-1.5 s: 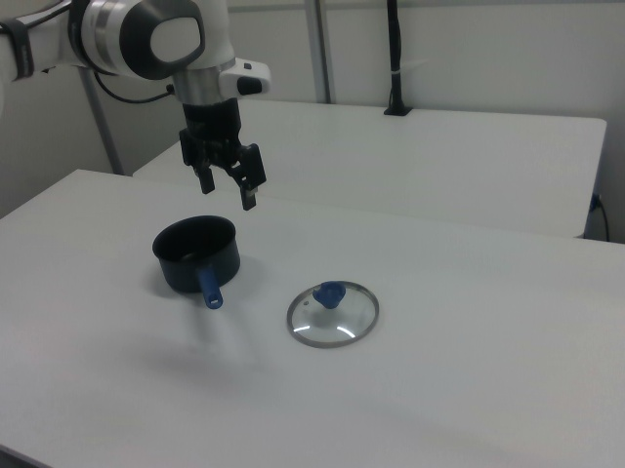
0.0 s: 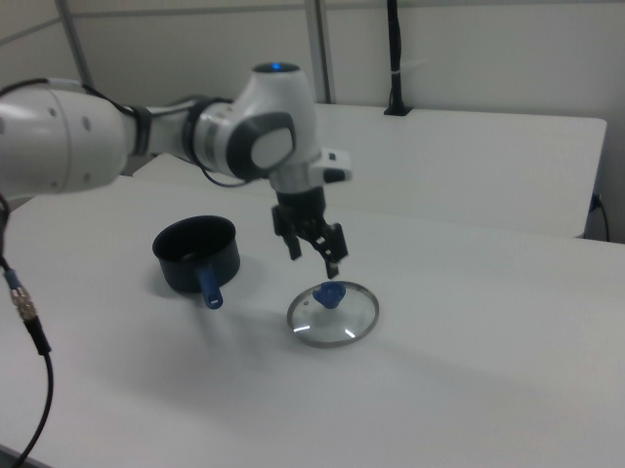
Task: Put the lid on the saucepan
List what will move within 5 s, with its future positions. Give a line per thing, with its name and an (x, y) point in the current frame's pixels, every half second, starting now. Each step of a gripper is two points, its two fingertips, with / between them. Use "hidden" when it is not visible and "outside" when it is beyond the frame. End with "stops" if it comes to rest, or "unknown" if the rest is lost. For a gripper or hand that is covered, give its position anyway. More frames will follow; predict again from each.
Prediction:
glass lid with blue knob: (333, 313) (333, 313) (333, 313) (337, 315) (291, 281) (245, 246) (219, 235) (204, 235) (193, 236) stops
gripper: (333, 276)/(299, 259) (356, 300)/(322, 285) (353, 301)/(324, 288) (351, 300)/(328, 291) (329, 271)/(305, 264) (268, 225)/(247, 219) (207, 218)/(187, 213) (204, 220)/(185, 215) stops

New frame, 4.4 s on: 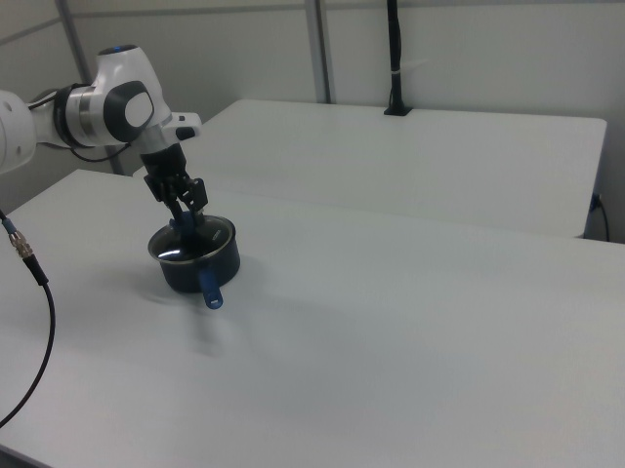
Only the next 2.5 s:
gripper: (200, 223)/(181, 219) (202, 222)/(184, 216) (204, 222)/(182, 216) (193, 195)/(164, 186) (194, 196)/(163, 185) (226, 209)/(191, 198)

